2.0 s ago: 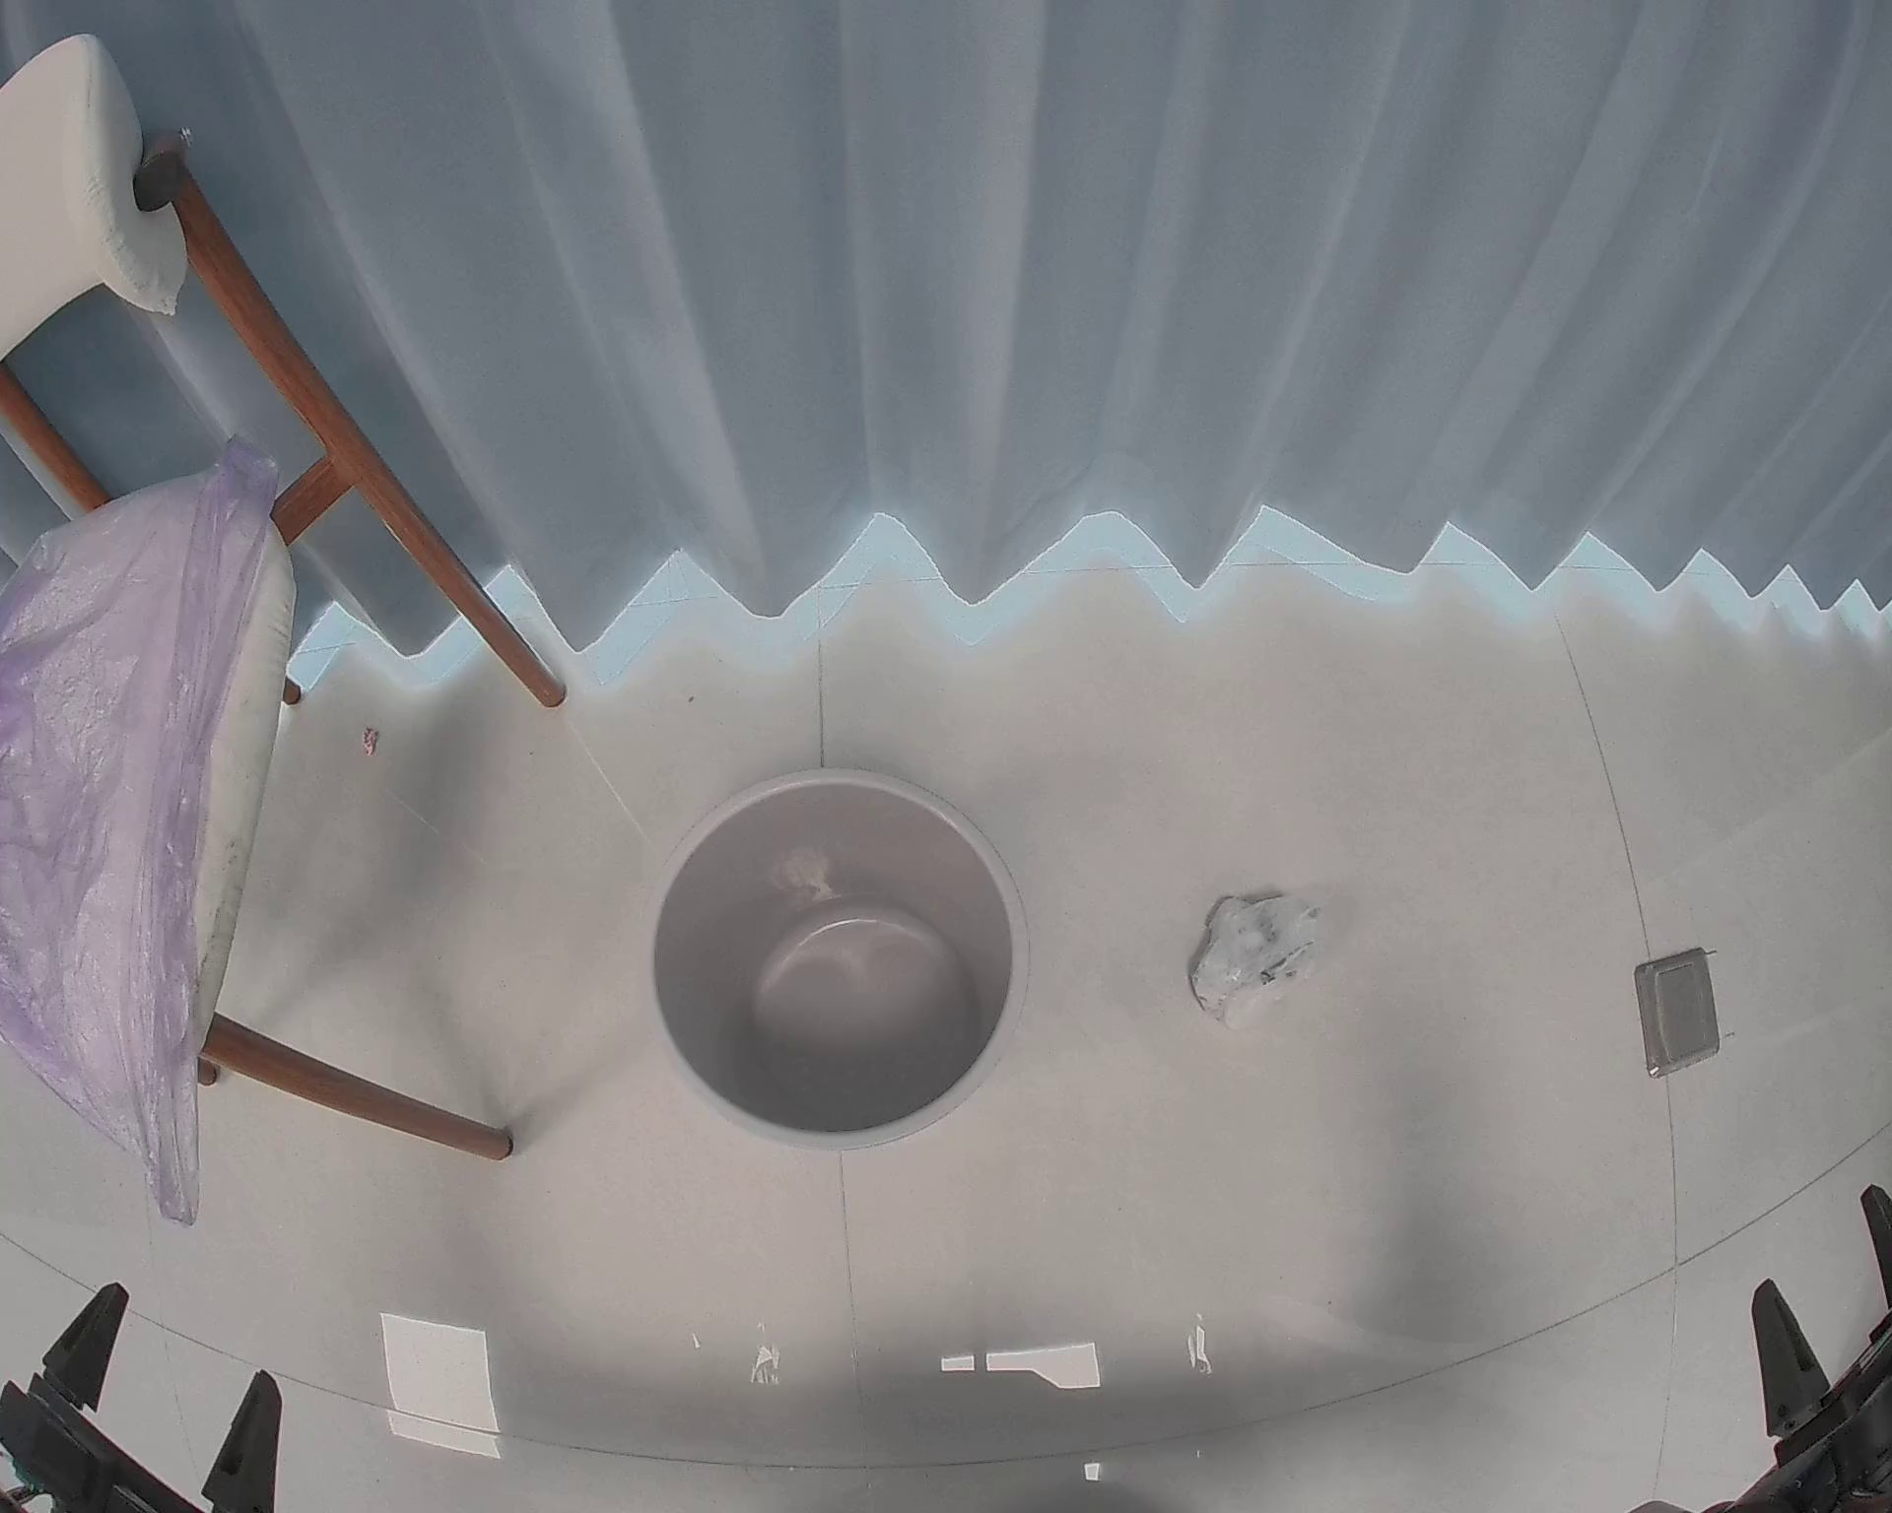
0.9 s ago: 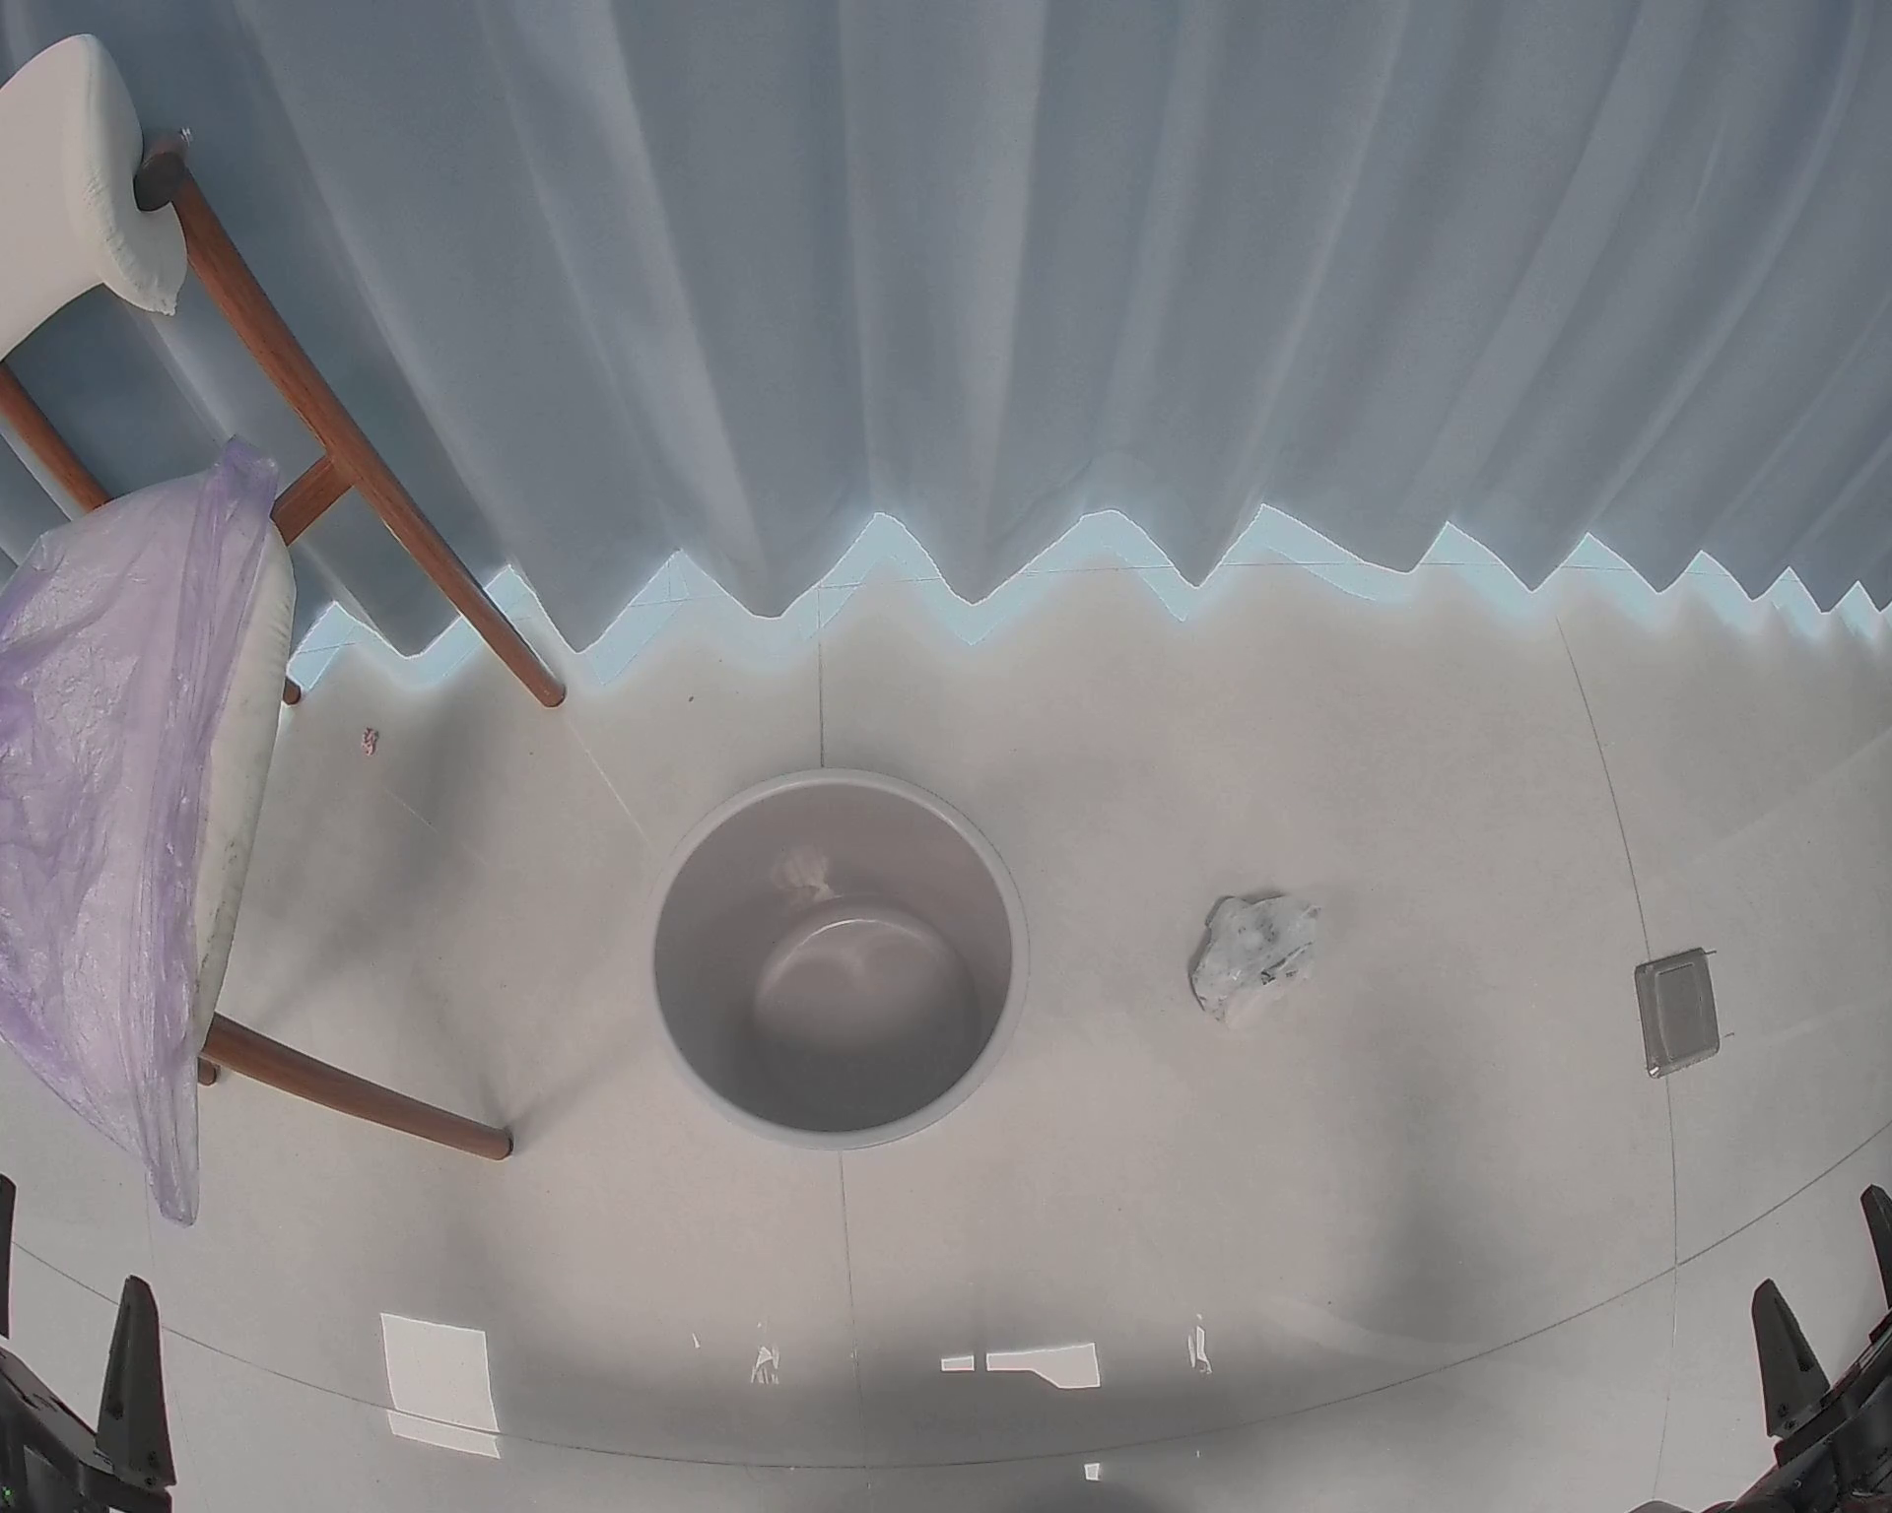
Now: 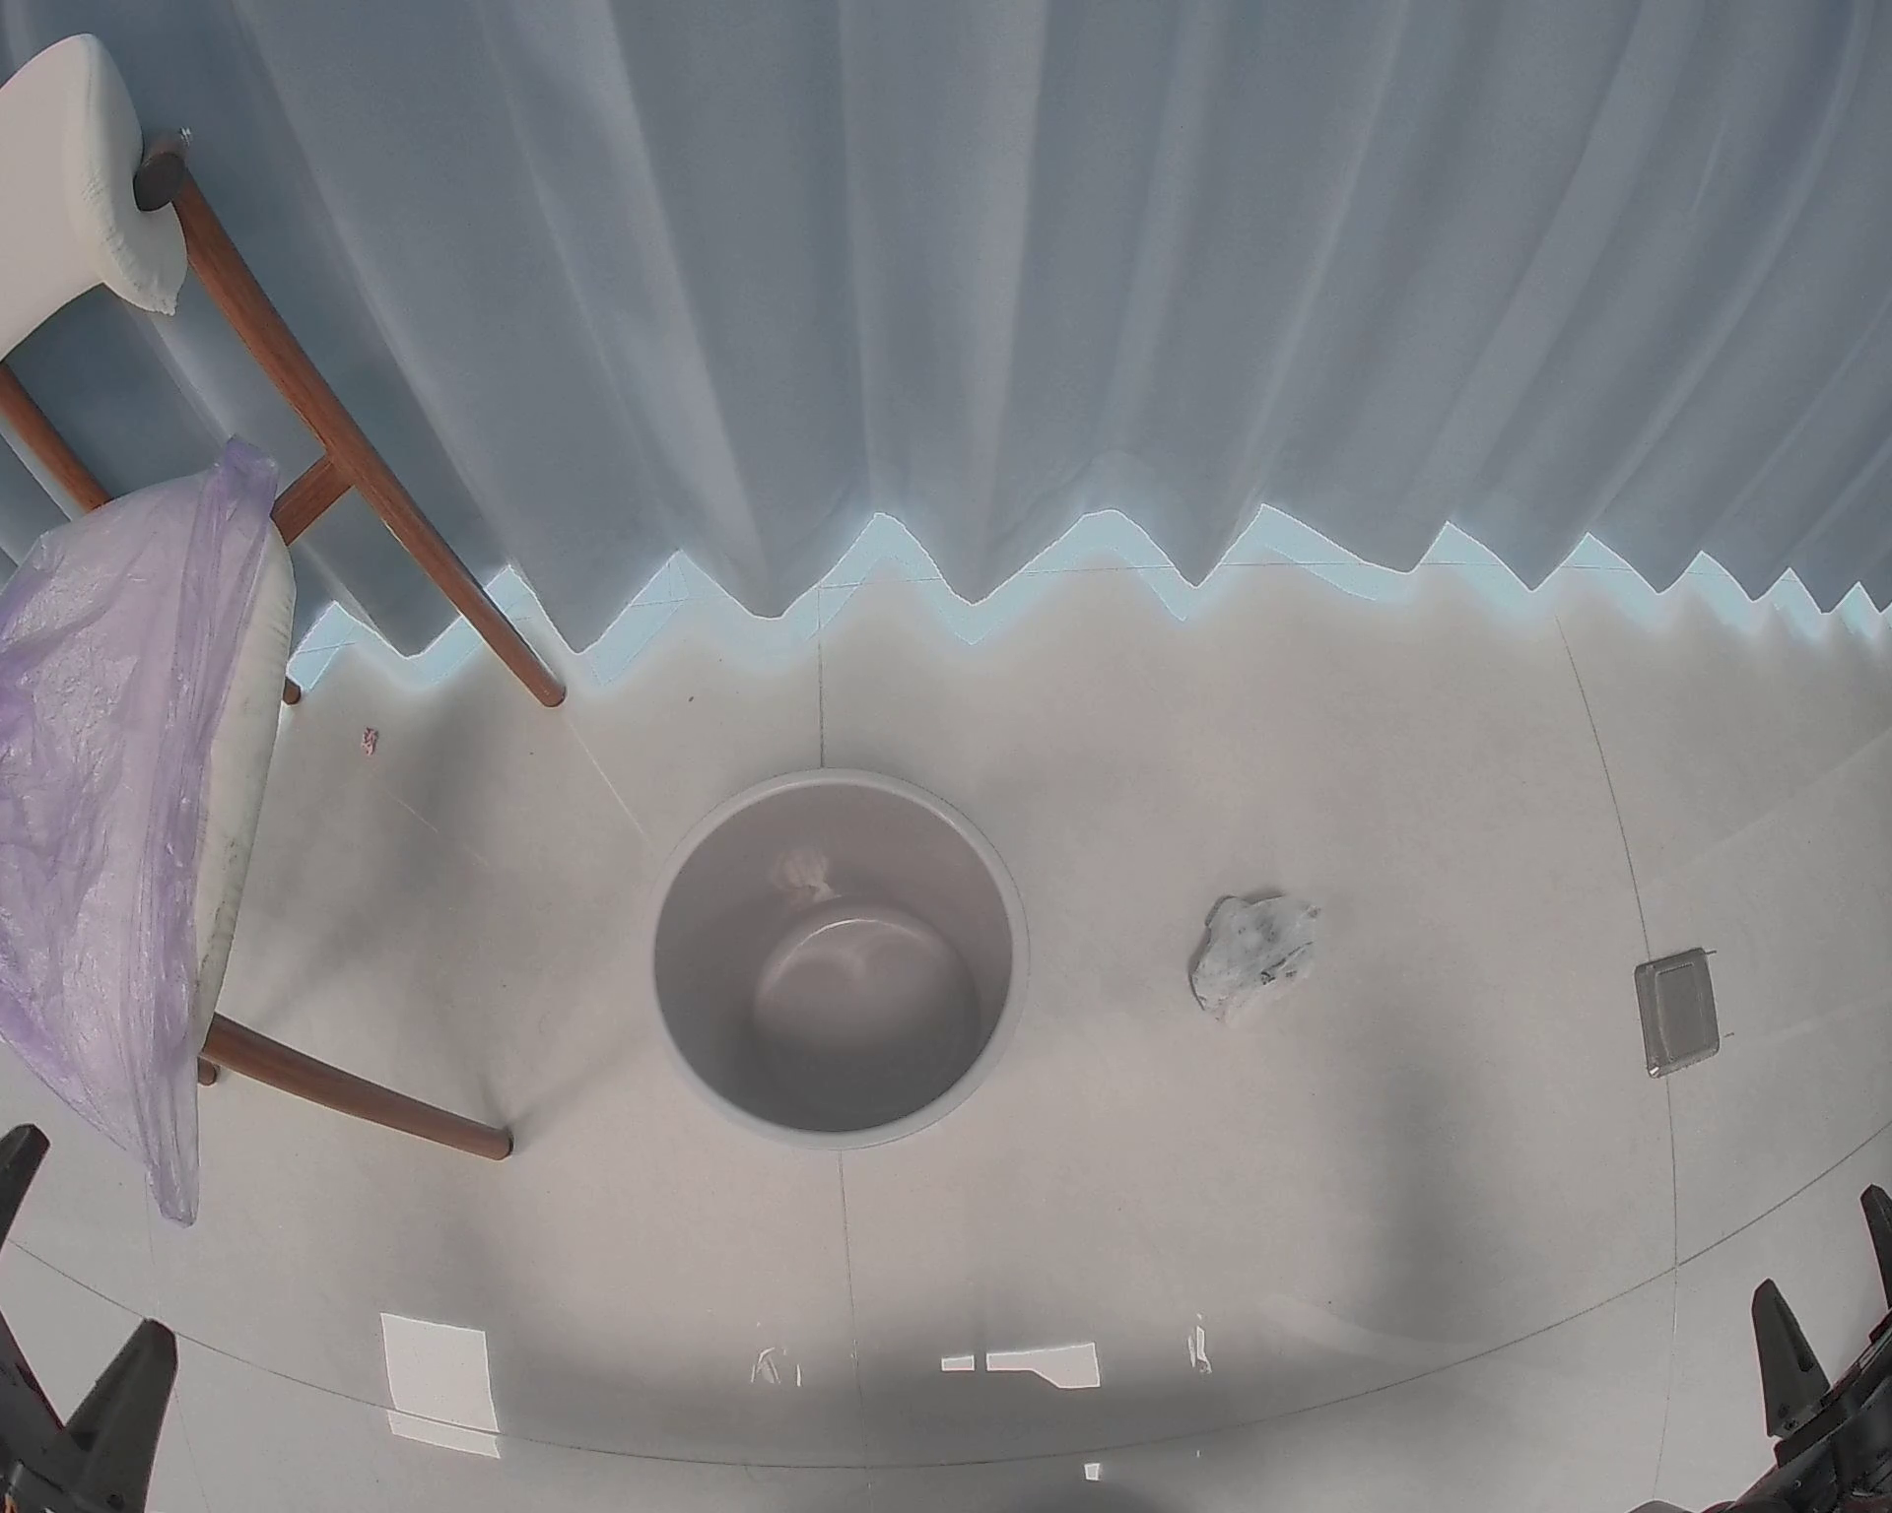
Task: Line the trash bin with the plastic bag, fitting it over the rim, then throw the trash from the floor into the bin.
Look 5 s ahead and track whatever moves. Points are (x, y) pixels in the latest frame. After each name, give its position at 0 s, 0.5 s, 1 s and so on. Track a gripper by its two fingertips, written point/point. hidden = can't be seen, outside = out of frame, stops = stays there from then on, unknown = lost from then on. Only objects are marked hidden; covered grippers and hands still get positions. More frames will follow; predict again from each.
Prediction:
robot's left gripper: (34, 1133)/(151, 1329) (10, 1032)/(162, 1193) (28, 976)/(167, 1093) (63, 978)/(199, 1072) (69, 887)/(199, 956) (100, 793)/(226, 833) (126, 759)/(249, 784) (142, 729)/(263, 747) (158, 736)/(276, 754) (166, 758)/(274, 775) (175, 751)/(281, 769)

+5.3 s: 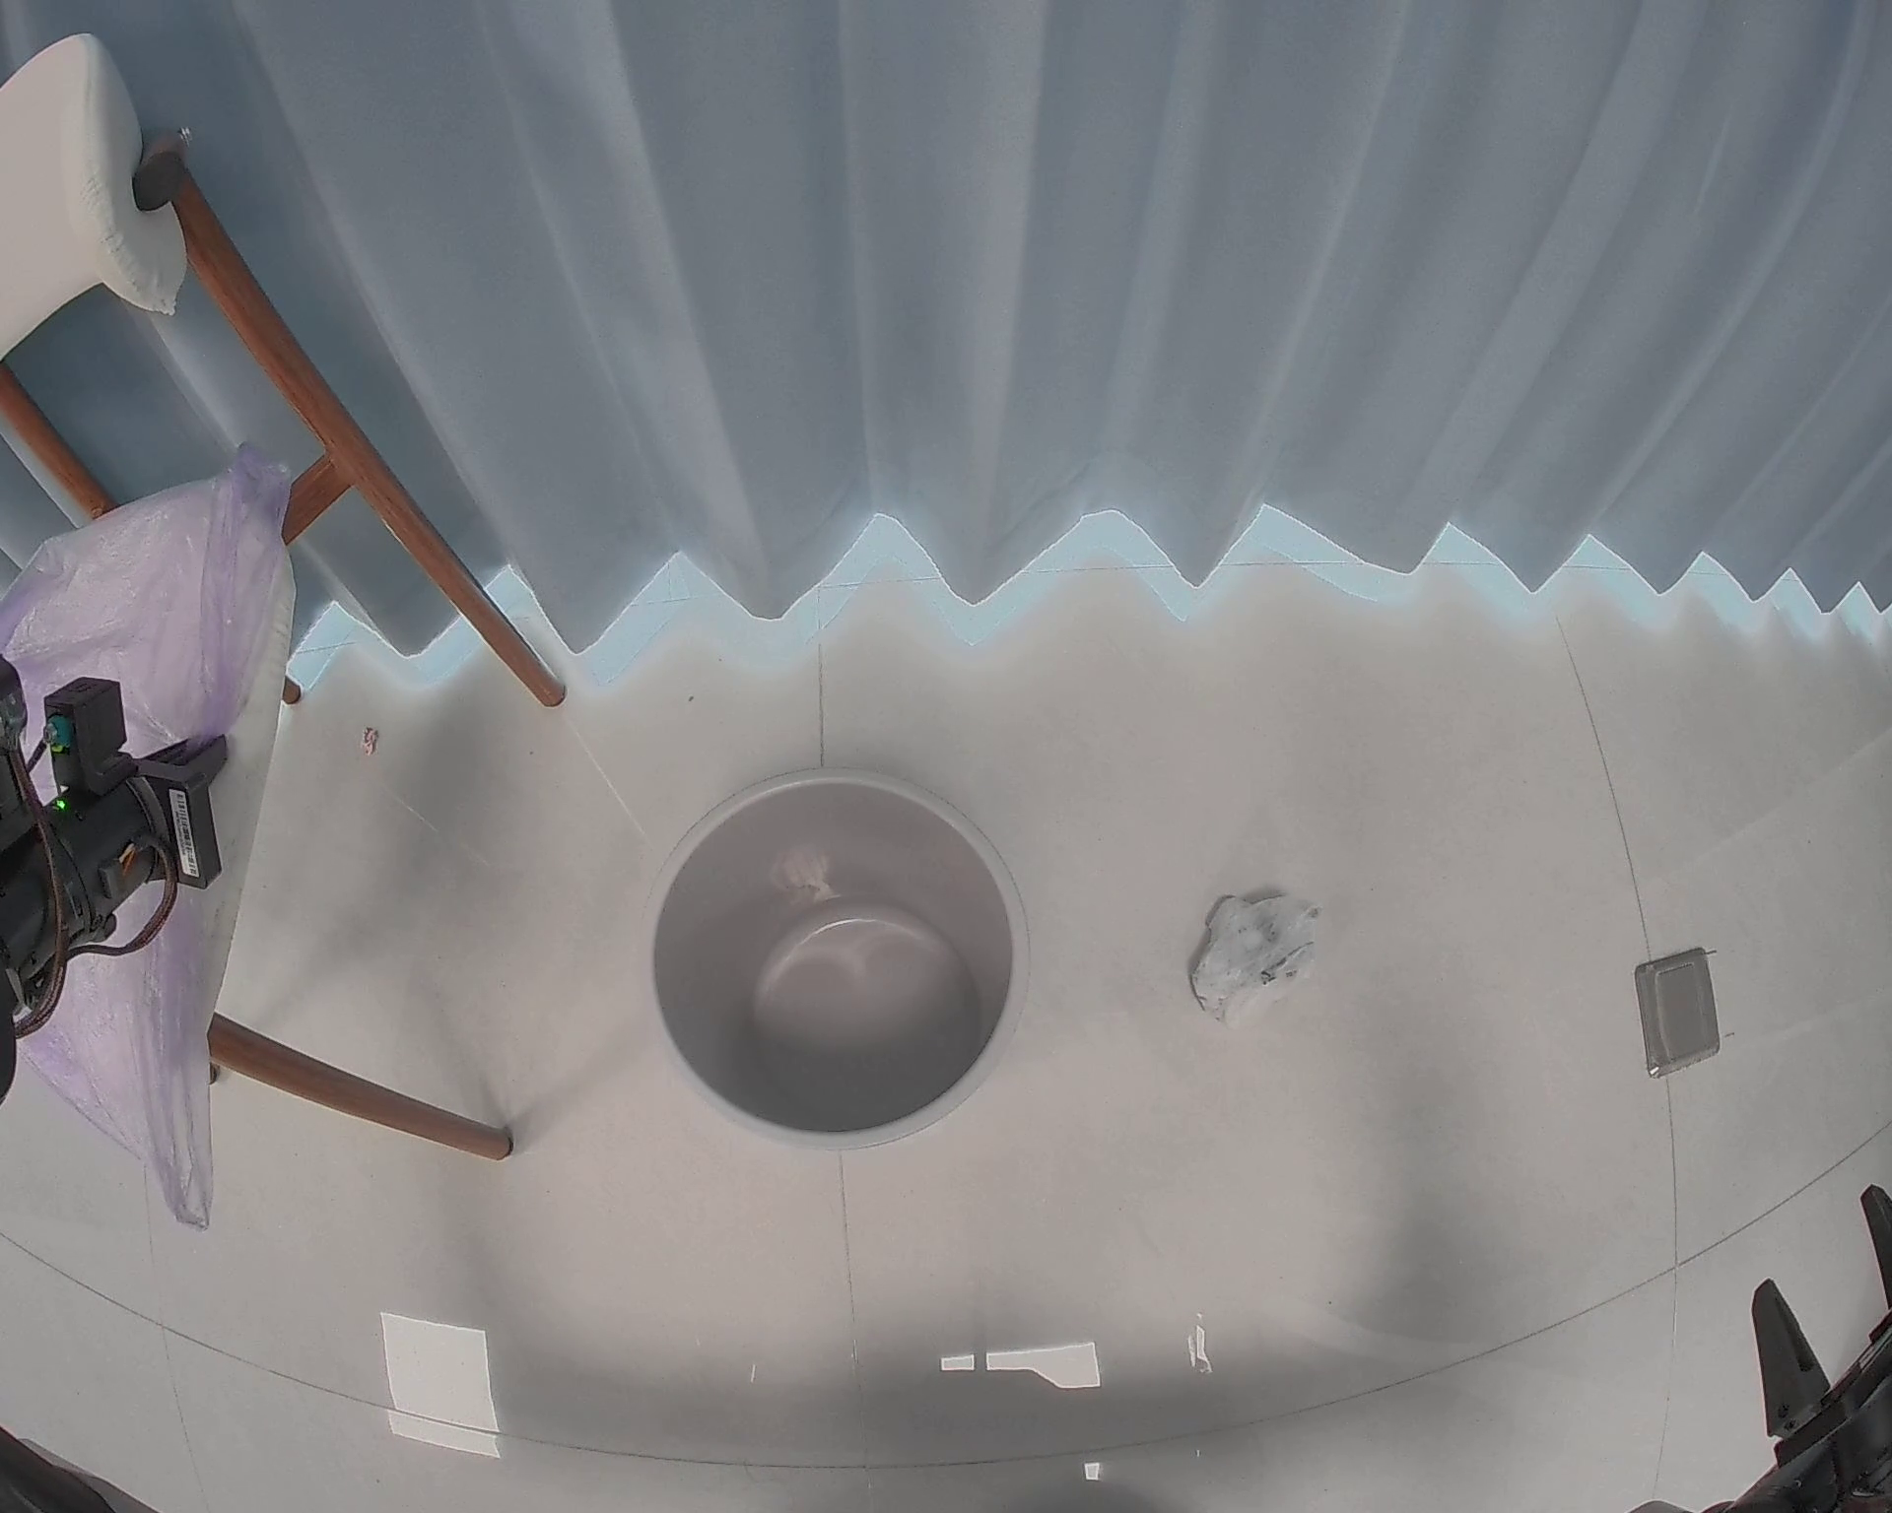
purple plastic bag: (121, 807) (121, 804) (133, 798) (158, 783) (187, 769) (231, 758) (263, 761) (333, 760) (436, 755) (560, 753) (695, 804)
robot's left gripper: (211, 742)/(223, 744) (202, 736)/(208, 737) (206, 685)/(210, 684) (218, 637)/(222, 635) (281, 562)/(285, 560) (320, 543)/(323, 540) (361, 551)/(364, 549) (455, 573)/(458, 572) (571, 579)/(575, 578) (709, 571)/(715, 570) (813, 607)/(819, 606)

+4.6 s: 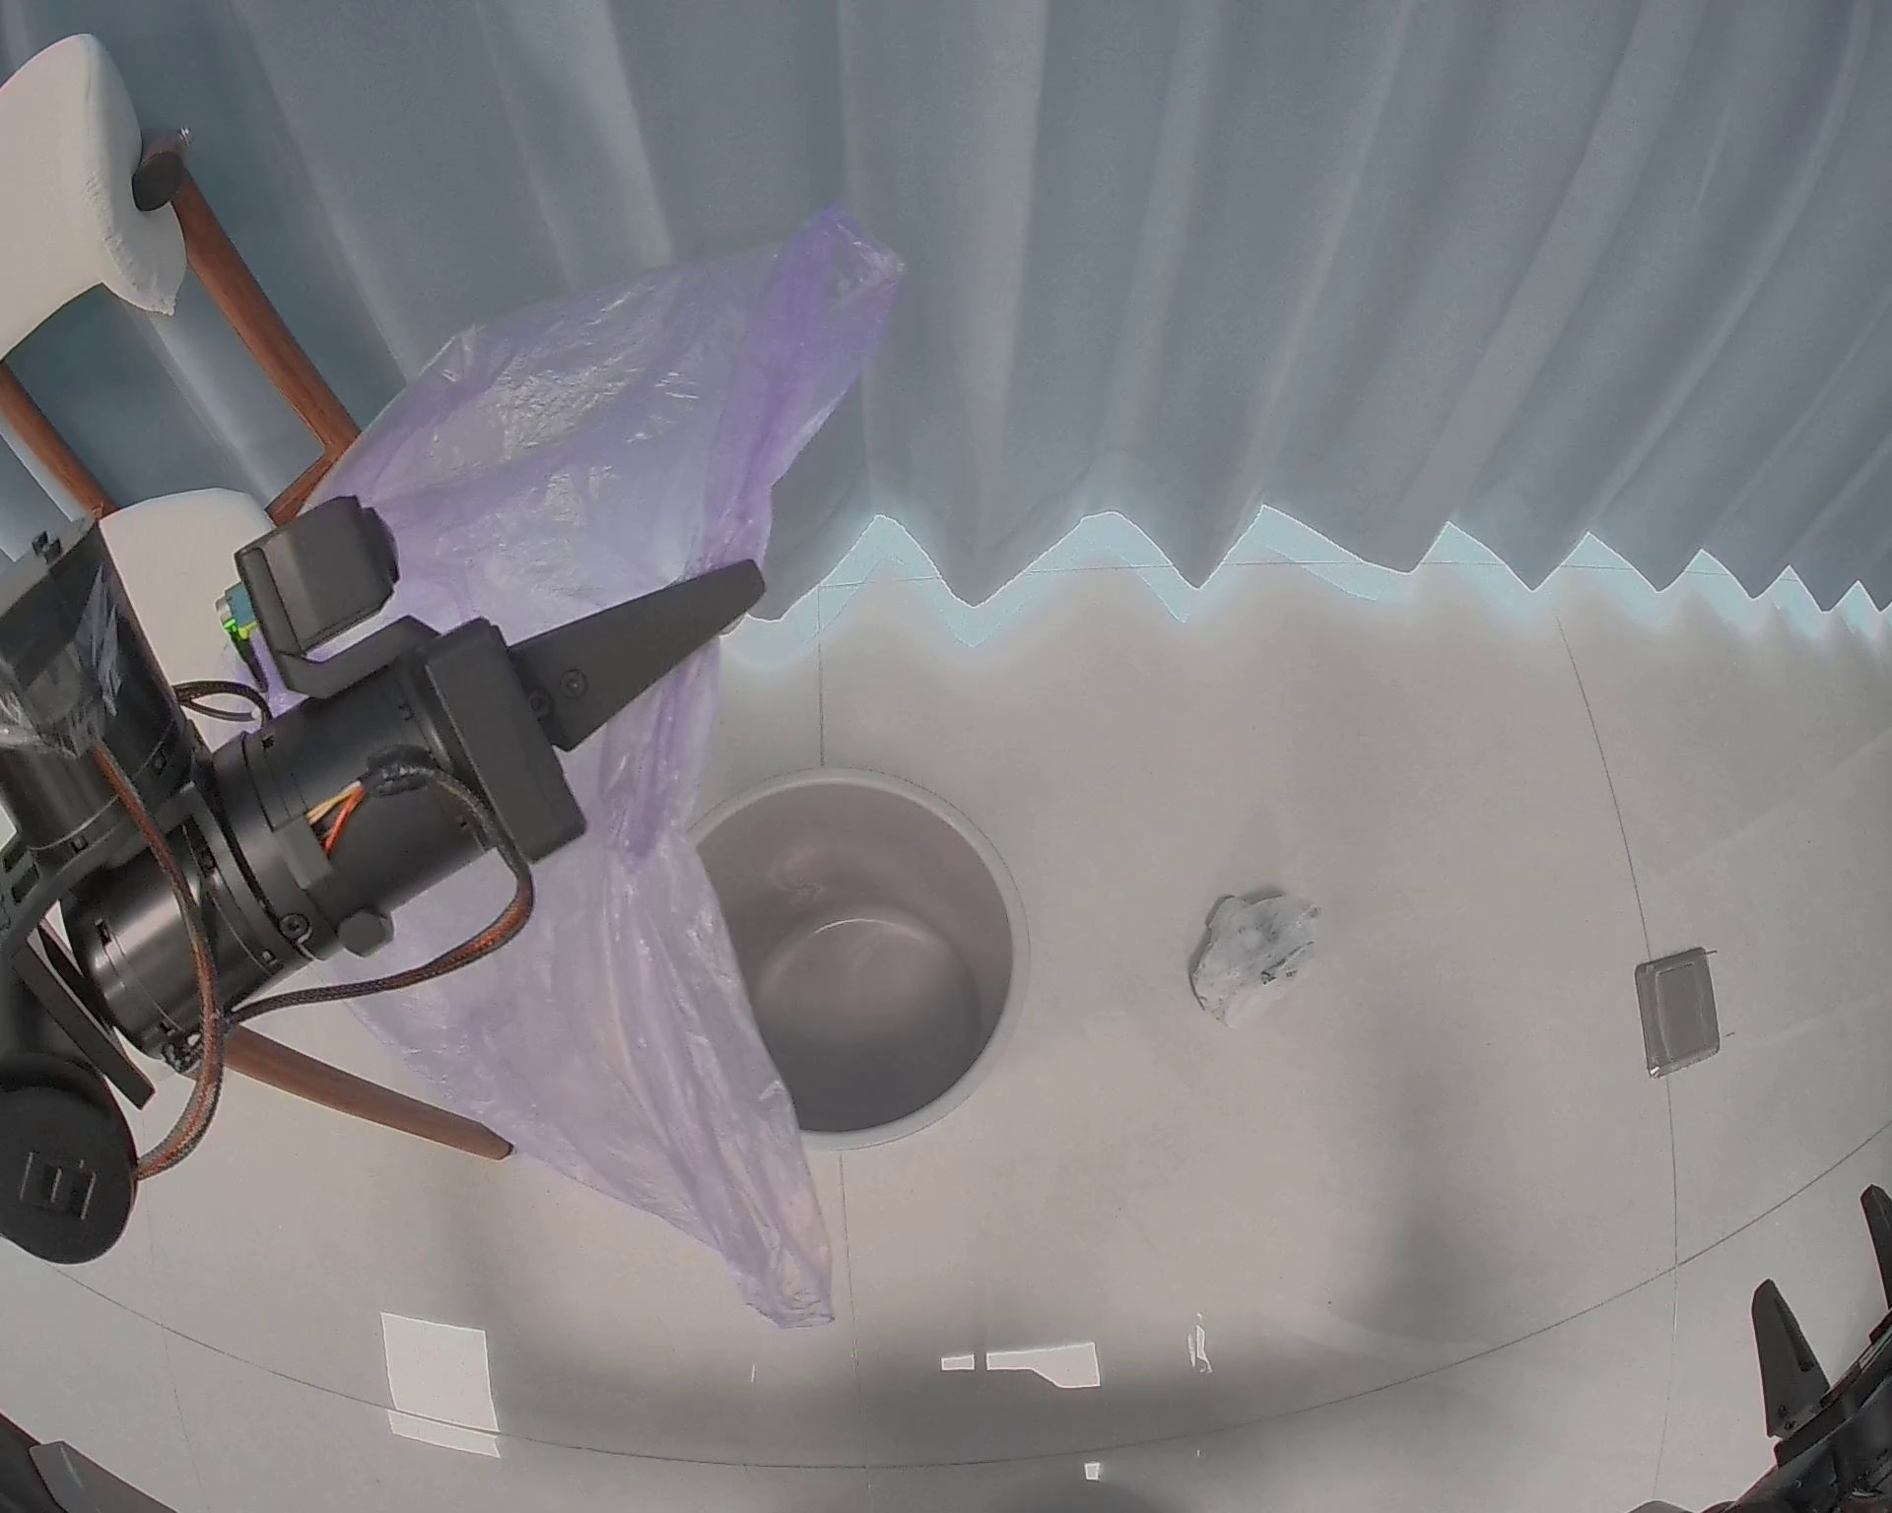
purple plastic bag: (585, 753) (705, 817) (747, 872) (761, 877) (782, 888) (802, 899) (817, 910) (808, 926) (799, 942) (791, 953) (782, 944)
robot's left gripper: (737, 569)/(743, 568) (815, 621)/(821, 619) (810, 654)/(816, 652) (851, 677)/(858, 676) (874, 675)/(882, 674) (875, 666)/(883, 665) (861, 690)/(868, 690) (851, 723)/(859, 723) (801, 754)/(809, 756) (797, 777)/(805, 778) (815, 760)/(822, 761)

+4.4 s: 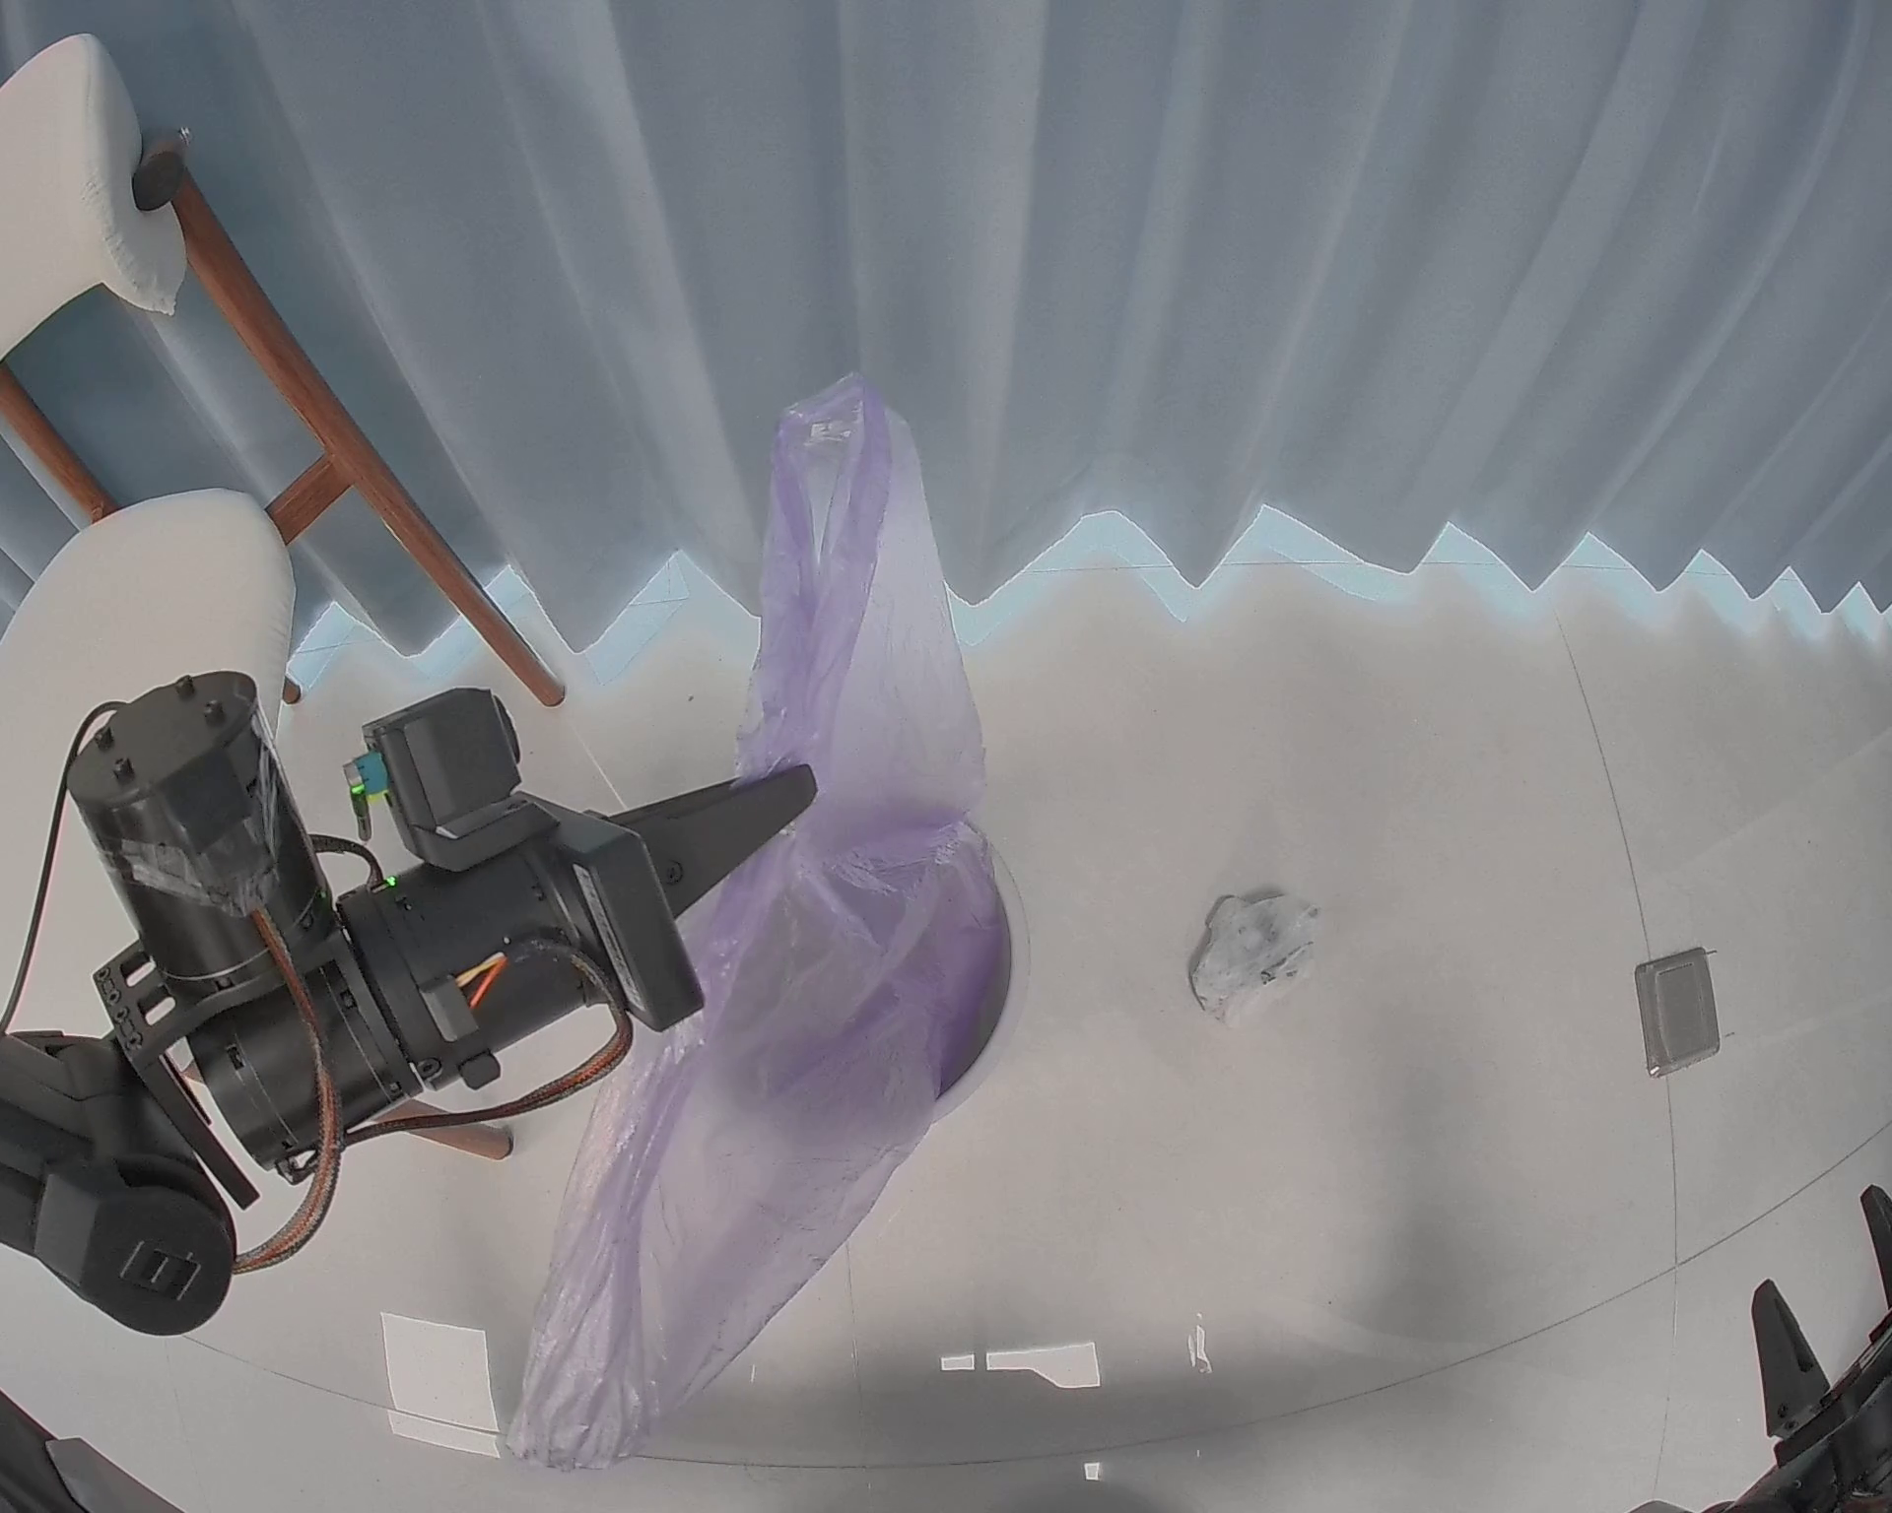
robot's left gripper: (792, 772)/(799, 774) (822, 783)/(829, 784) (773, 721)/(780, 721) (770, 714)/(777, 714) (766, 713)/(774, 713) (767, 716)/(775, 716) (770, 719)/(778, 719) (766, 711)/(773, 711) stops
robot's right gripper: (1759, 1297)/(1858, 1205) (1759, 1297)/(1858, 1205) (1759, 1297)/(1858, 1205) (1775, 1283)/(1847, 1217) (1807, 1255)/(1813, 1250) (1809, 1254)/(1814, 1248) (1814, 1247)/(1819, 1241) (1723, 1261)/(1725, 1257) (1597, 1274)/(1599, 1270) (1506, 1282)/(1509, 1278) (1358, 1271)/(1363, 1265)

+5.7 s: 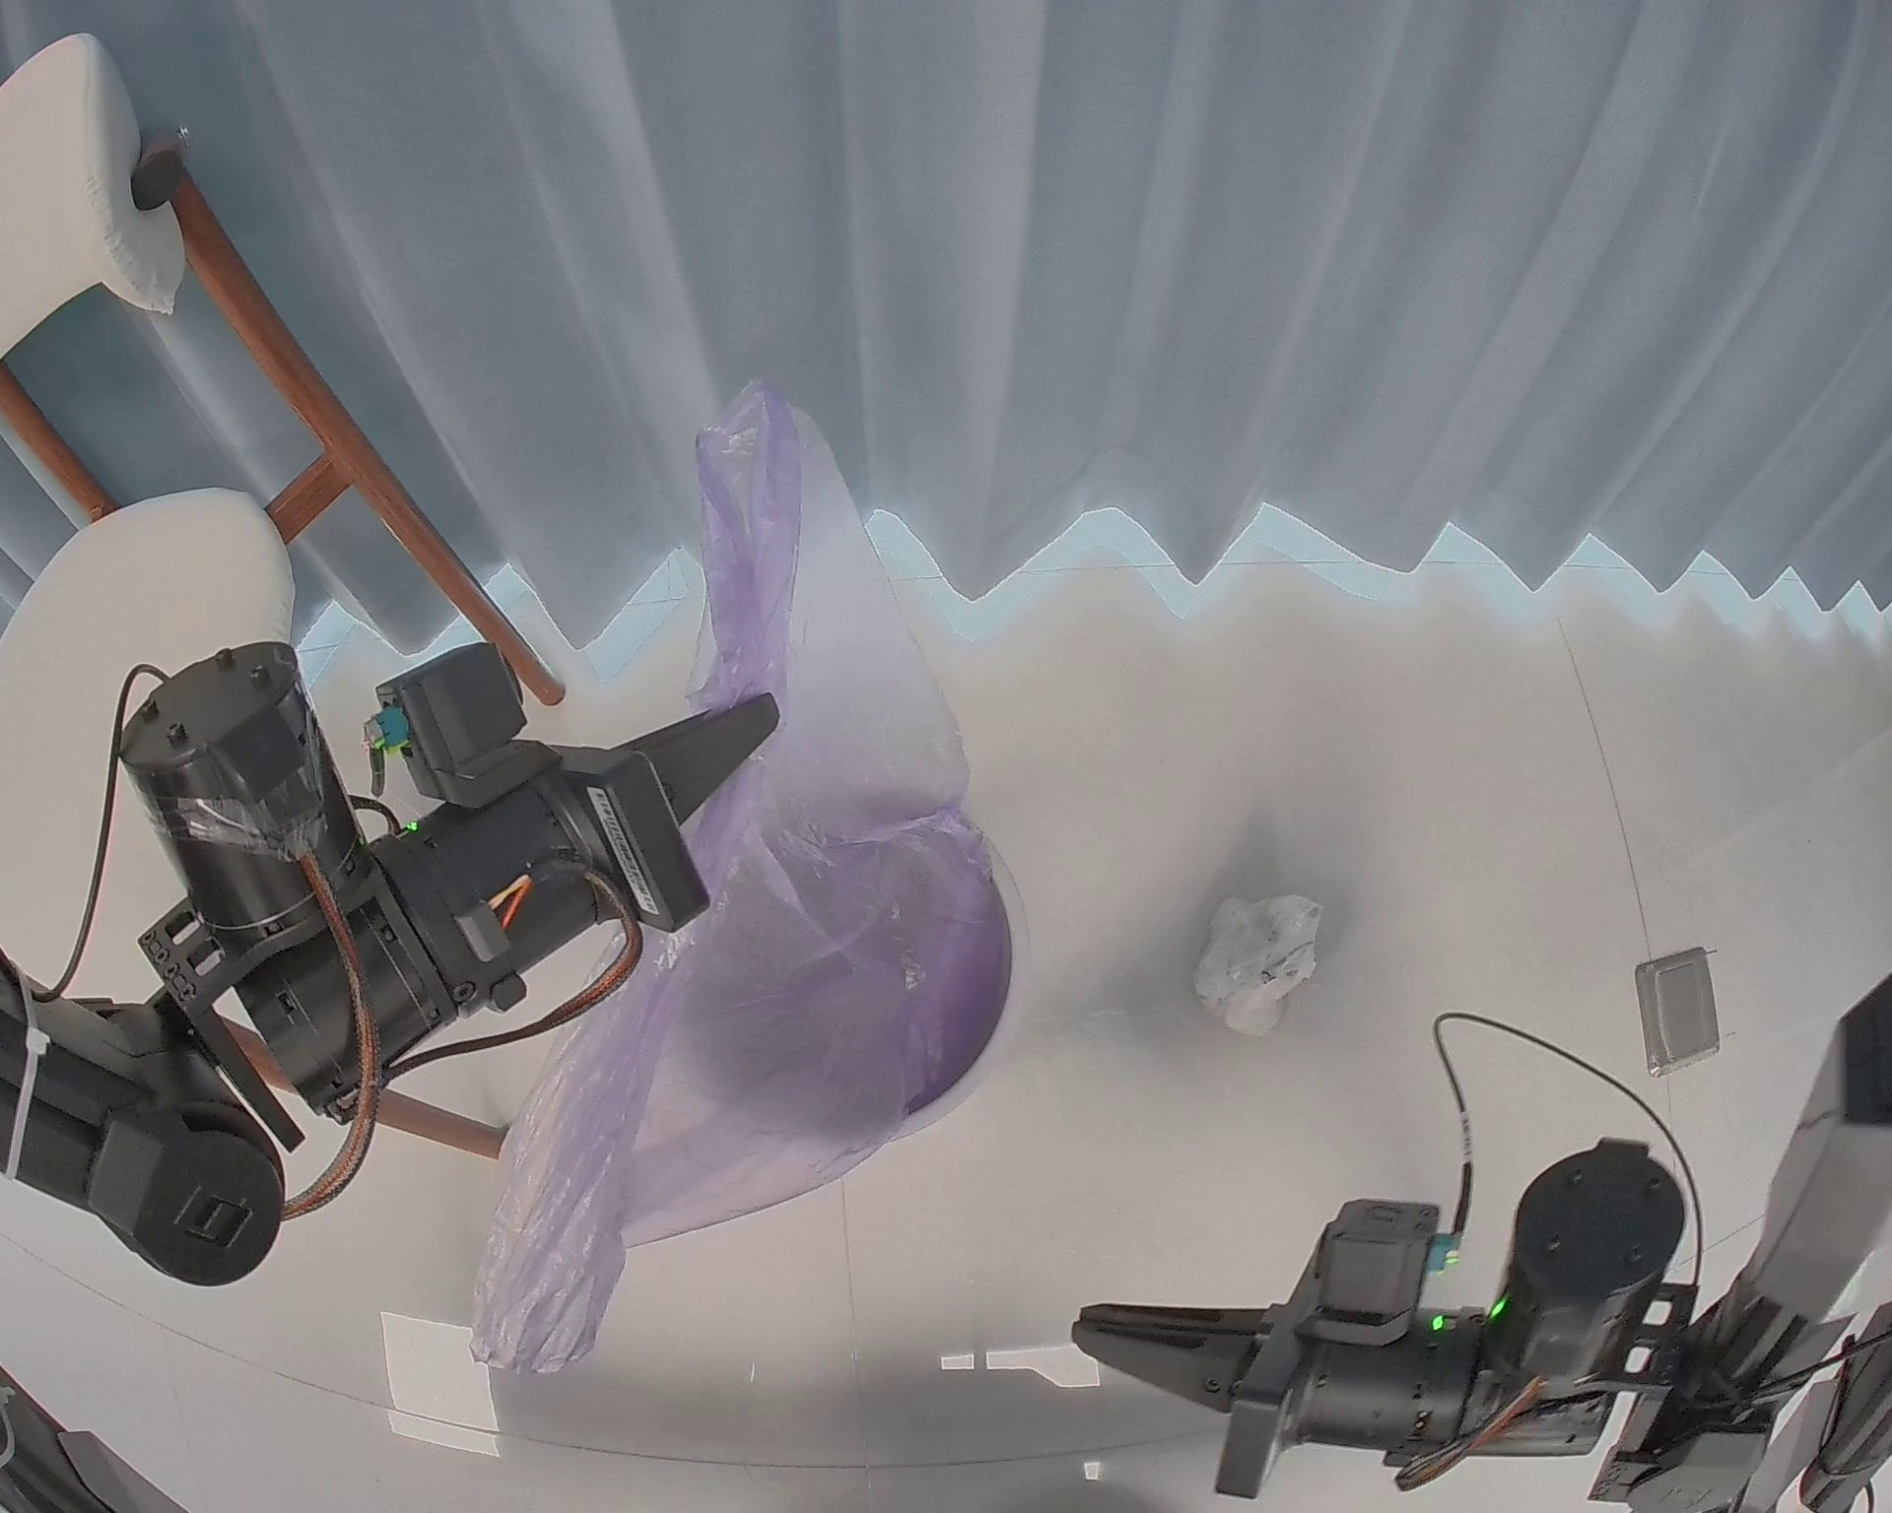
purple plastic bag: (766, 925) (769, 919) (772, 916) (776, 916) (783, 891) (791, 860) (790, 882) (806, 901) (834, 931) (848, 946) (872, 963)
robot's left gripper: (754, 700)/(762, 700) (748, 681)/(755, 682) (751, 684)/(759, 684) (757, 687)/(765, 687) (752, 675)/(760, 676) (751, 718)/(759, 719) (748, 755)/(756, 756) (775, 845)/(782, 848) (862, 991)/(870, 996) (891, 1035)/(898, 1040) (915, 1069)/(922, 1074)
robot's right gripper: (1084, 1343)/(1091, 1336) (901, 1409)/(908, 1402) (698, 1318)/(706, 1312) (584, 1285)/(591, 1281) (632, 1155)/(640, 1153) (720, 982)/(727, 982) (707, 1121)/(715, 1119) (810, 1195)/(818, 1193) (1004, 877)/(1011, 877) (1024, 680)/(1031, 680) (947, 736)/(953, 733)

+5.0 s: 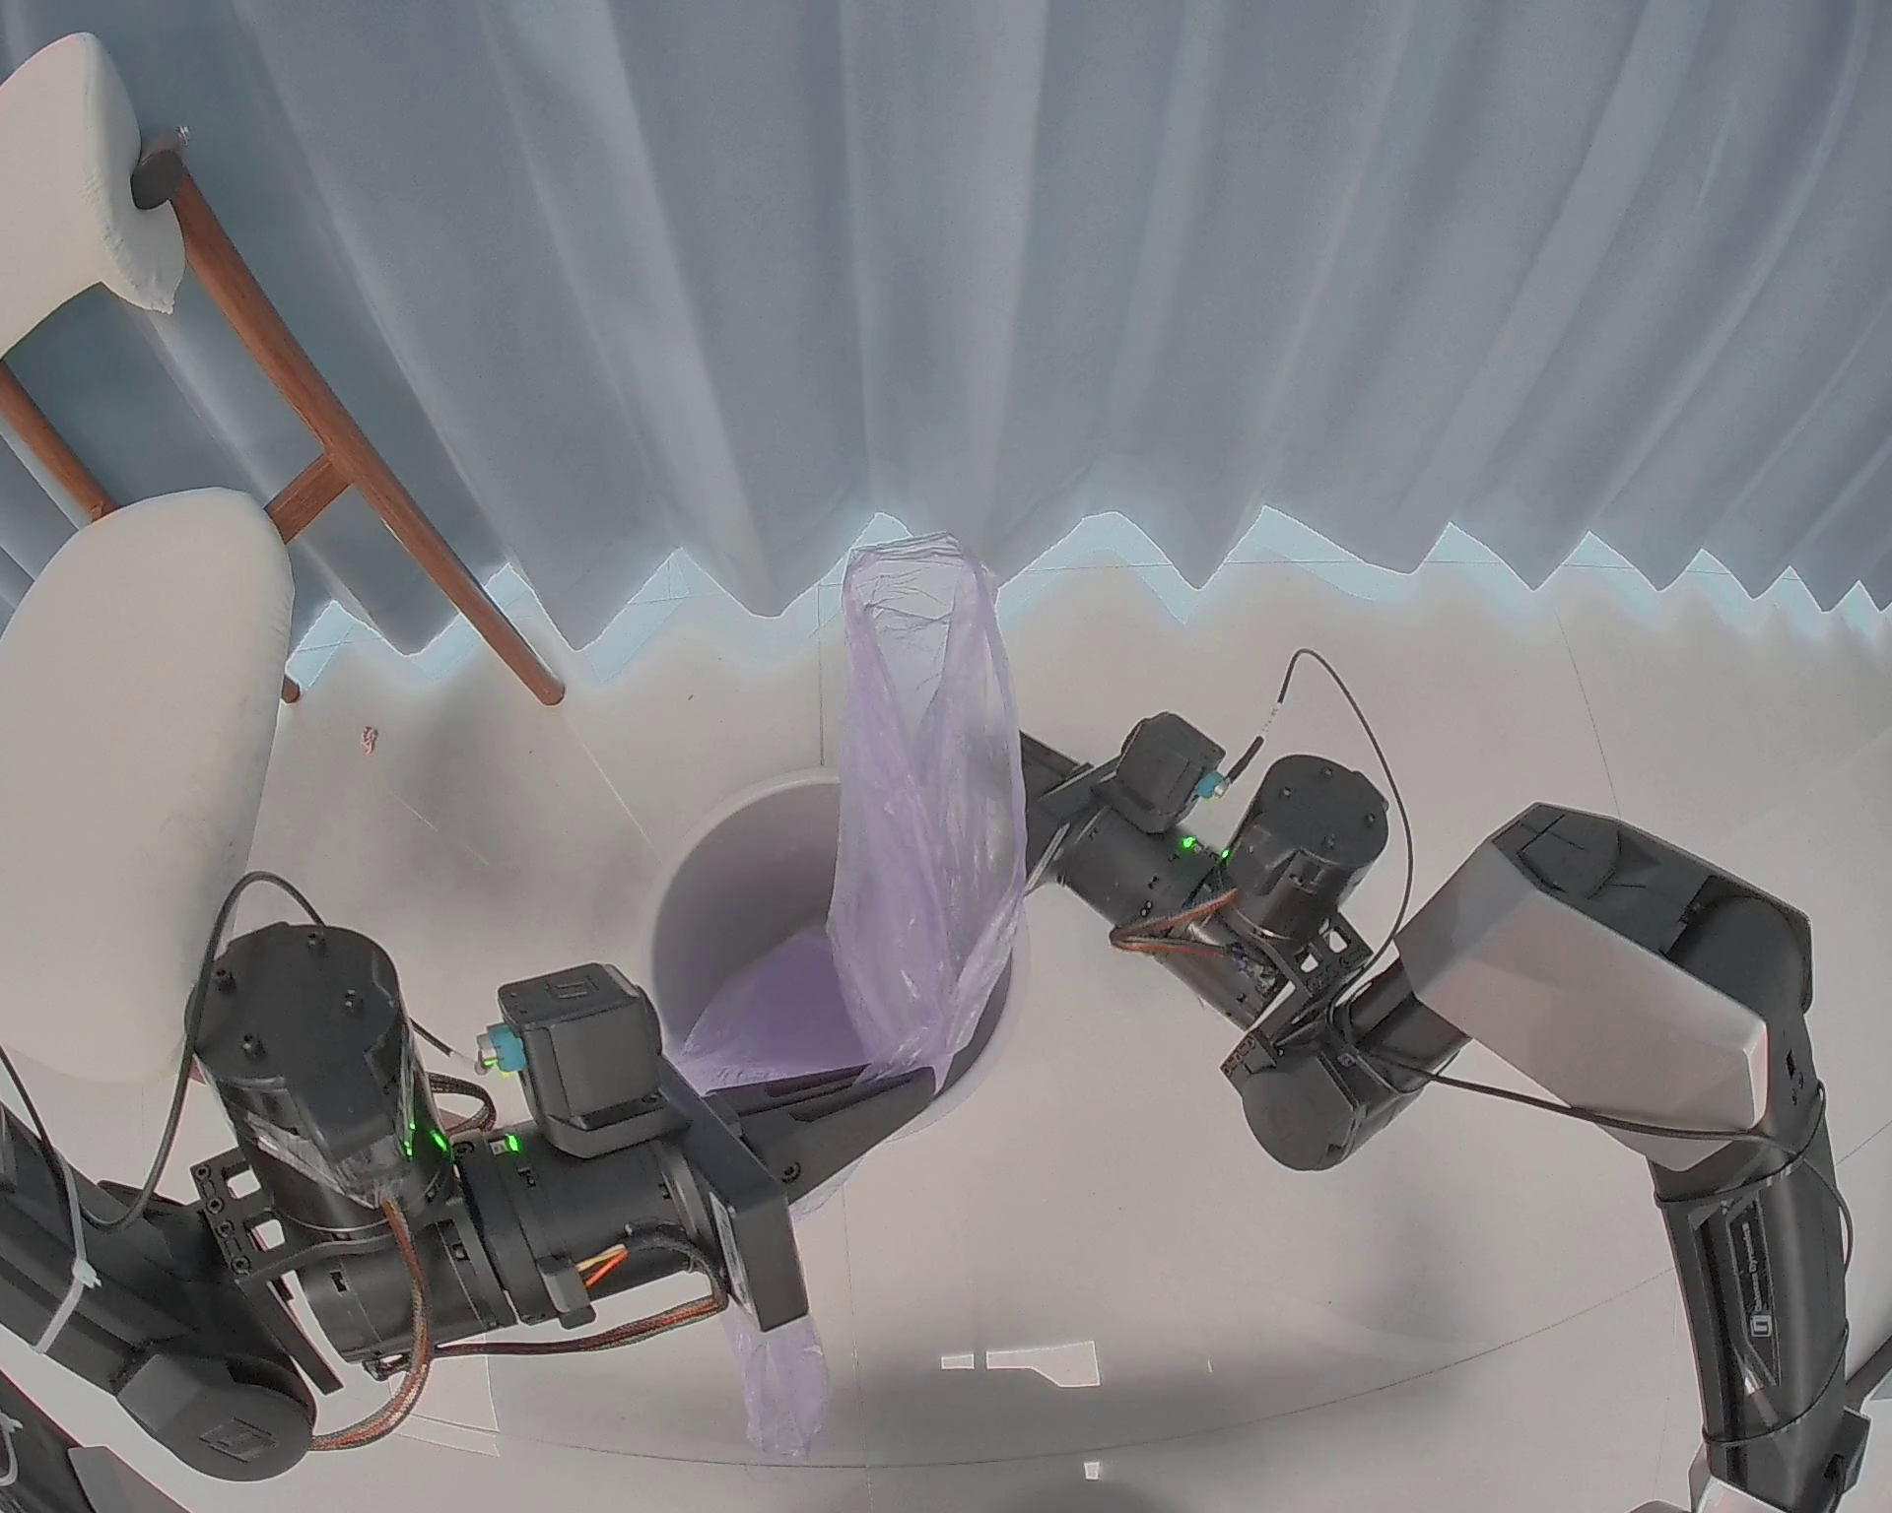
purple plastic bag: (872, 963) (854, 960) (846, 963) (838, 966) (837, 981) (841, 1005) (860, 1011) (882, 1012) (903, 1013) stops
robot's left gripper: (915, 1069)/(922, 1074) (883, 1017)/(891, 1022) (808, 927)/(815, 930) (821, 947)/(829, 950) (799, 1013)/(806, 1018) (862, 1054)/(869, 1061) (933, 1139)/(940, 1147) (956, 1157)/(963, 1165) (954, 1153)/(961, 1161) (923, 1104)/(931, 1112) (913, 1088)/(920, 1096)
robot's right gripper: (947, 736)/(953, 733) (800, 969)/(806, 964) (803, 1015)/(809, 1011) (934, 931)/(941, 928) (1114, 894)/(1121, 894) (1141, 932)/(1150, 932) (966, 978)/(1101, 965) (954, 993)/(1090, 983) (1020, 901)/(1148, 912) (1040, 906)/(1166, 919) (1038, 951)/(1166, 959)

